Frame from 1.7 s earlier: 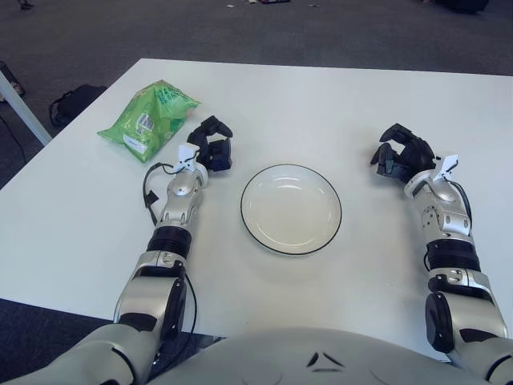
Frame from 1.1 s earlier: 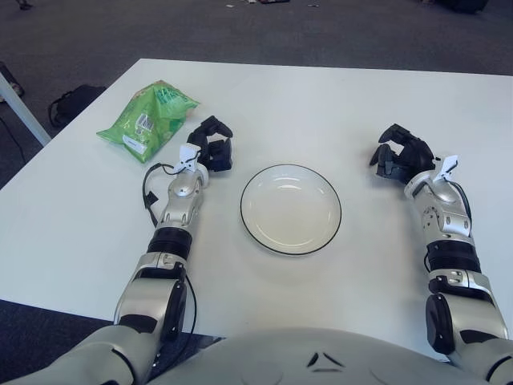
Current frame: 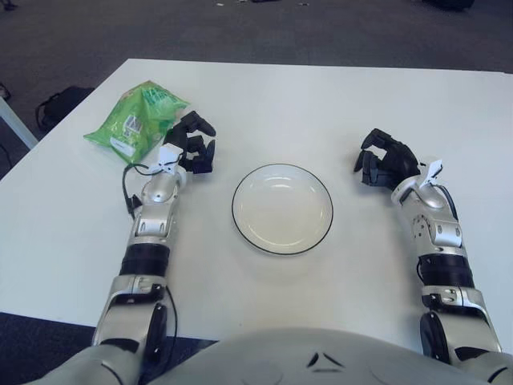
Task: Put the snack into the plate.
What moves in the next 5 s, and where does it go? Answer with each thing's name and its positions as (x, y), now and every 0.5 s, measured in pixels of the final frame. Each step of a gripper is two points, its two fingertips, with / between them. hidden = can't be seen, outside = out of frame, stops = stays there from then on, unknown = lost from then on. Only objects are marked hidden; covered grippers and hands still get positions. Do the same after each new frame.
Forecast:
green snack bag: (139, 120) (139, 119) (140, 119) (140, 119) (139, 119) (141, 118) (142, 118) (143, 118) (147, 118) (153, 118) (158, 116)
left gripper: (214, 140)/(216, 135) (201, 118)/(195, 106) (187, 95)/(174, 78) (175, 84)/(154, 58) (164, 82)/(135, 43) (157, 99)/(127, 58) (154, 113)/(125, 70) (158, 119)/(130, 77) (166, 125)/(137, 88) (175, 129)/(146, 97) (181, 130)/(152, 99)
right gripper: (365, 151)/(361, 148) (362, 151)/(358, 148) (359, 151)/(355, 148) (358, 150)/(354, 147) (358, 149)/(354, 146) (357, 149)/(353, 146) (356, 149)/(352, 146) stops

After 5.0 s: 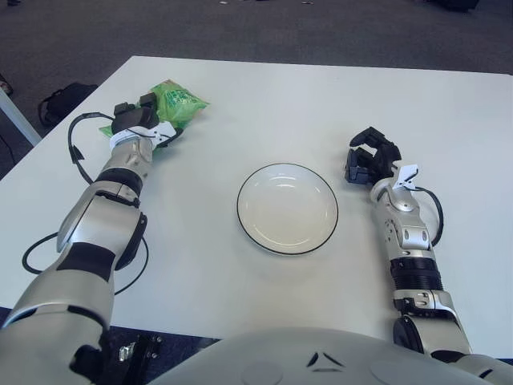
green snack bag: (158, 116) (165, 117) (173, 117) (186, 115) (209, 107) (229, 97) (249, 114) (269, 132) (281, 143) stops
left gripper: (181, 130)/(152, 99) (181, 128)/(161, 99) (182, 126)/(170, 99) (189, 118)/(183, 95) (204, 100)/(200, 83) (207, 85)/(205, 69) (211, 86)/(213, 68) (215, 86)/(221, 67) (223, 94)/(231, 70) (238, 113)/(243, 81) (253, 133)/(255, 92)

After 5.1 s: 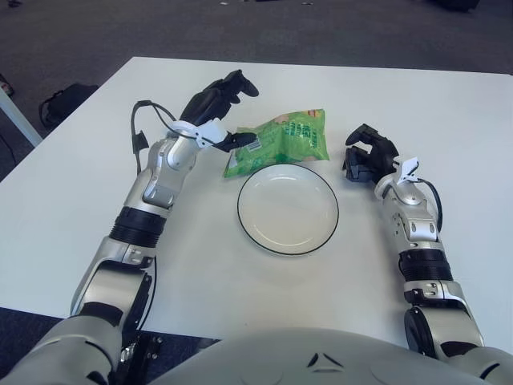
green snack bag: (281, 143) (281, 143) (281, 143) (280, 142) (279, 139) (277, 136) (270, 131) (263, 128) (256, 127) (253, 127) (249, 126)
left gripper: (256, 136)/(257, 95) (270, 138)/(271, 92) (284, 140)/(284, 92) (295, 142)/(292, 99) (293, 142)/(289, 103) (292, 141)/(286, 106) (283, 139)/(276, 105) (275, 138)/(268, 105) (269, 138)/(262, 105) (261, 138)/(261, 107) (255, 135)/(261, 106)
right gripper: (349, 149)/(345, 144) (347, 150)/(344, 145) (346, 150)/(343, 145) (344, 153)/(342, 147) (343, 154)/(341, 148) (341, 156)/(339, 150) stops

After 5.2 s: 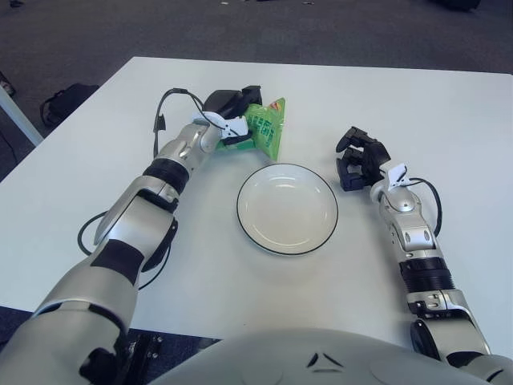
green snack bag: (248, 126) (273, 103) (289, 120) (295, 151) (293, 181) (285, 201) (283, 205) stops
left gripper: (252, 134)/(261, 105) (269, 114)/(282, 79) (277, 130)/(297, 93) (277, 156)/(310, 123) (275, 180)/(313, 154) (269, 201)/(308, 180) (269, 210)/(316, 183) (268, 218)/(325, 184) (262, 219)/(336, 178) (251, 197)/(331, 142) (212, 147)/(305, 83)
right gripper: (337, 158)/(336, 151) (338, 158)/(336, 151) (338, 158)/(337, 152) (338, 159)/(336, 152) (336, 159)/(335, 152) (335, 160)/(333, 153) (333, 160)/(332, 153) (330, 161)/(330, 155) (327, 164)/(326, 160) (322, 163)/(325, 160) (319, 161)/(323, 159)

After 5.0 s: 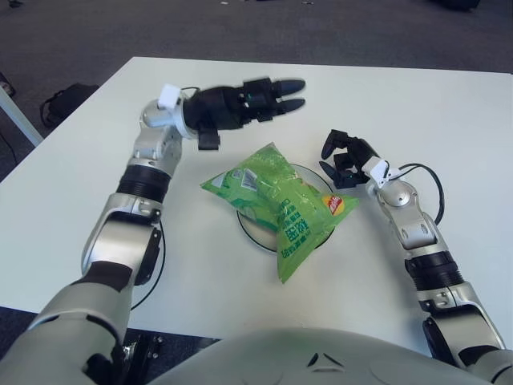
left gripper: (212, 147)/(305, 83) (202, 116)/(263, 51) (202, 112)/(223, 34) (204, 114)/(213, 33) (205, 124)/(205, 47) (205, 130)/(205, 75) (208, 124)/(214, 107) (213, 130)/(216, 125) (213, 130)/(214, 126) (216, 131)/(217, 126) (220, 132)/(220, 126)
right gripper: (319, 161)/(323, 159) (320, 161)/(324, 159) (321, 160)/(325, 158) (320, 160)/(324, 158) (319, 160)/(323, 158) (319, 159)/(323, 157) (320, 159)/(324, 156) (327, 155)/(330, 152) (336, 153)/(338, 152) (353, 151)/(354, 149) (373, 149)/(372, 147)

